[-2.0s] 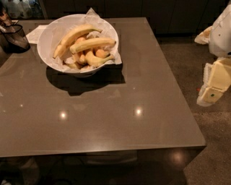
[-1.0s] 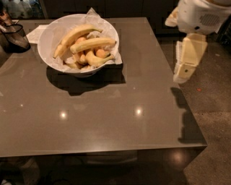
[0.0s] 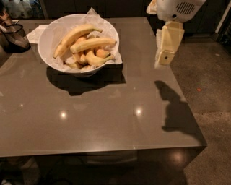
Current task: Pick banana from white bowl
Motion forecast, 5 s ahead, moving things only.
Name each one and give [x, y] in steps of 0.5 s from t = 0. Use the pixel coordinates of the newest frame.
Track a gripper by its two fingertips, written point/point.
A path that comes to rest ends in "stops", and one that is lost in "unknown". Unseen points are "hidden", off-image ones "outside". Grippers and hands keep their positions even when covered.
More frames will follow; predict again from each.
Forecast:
robot gripper: [160, 67]/[149, 12] [151, 60]/[141, 8] [142, 52]/[133, 4] [132, 46]/[124, 4] [120, 43]/[113, 10] [113, 38]/[108, 20] [106, 37]/[103, 26] [103, 40]/[99, 30] [100, 40]/[97, 32] [98, 42]/[95, 34] [98, 42]/[95, 35]

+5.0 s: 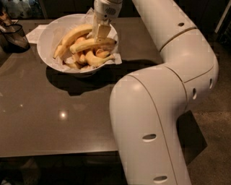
yellow banana with dark tip: [92, 44] [92, 44] [92, 44] [92, 44] [92, 44] [92, 44] [92, 45] [90, 42] [86, 37] [82, 33] [78, 31]
robot gripper: [98, 42]/[95, 35] [99, 45]/[94, 35] [100, 48]/[94, 35] [101, 49]/[96, 36] [101, 49]/[97, 37] [101, 49]/[98, 38] [100, 49]/[98, 39] [99, 45]/[97, 36] [96, 40]/[94, 31] [93, 36]/[91, 27] [90, 35]/[88, 26]

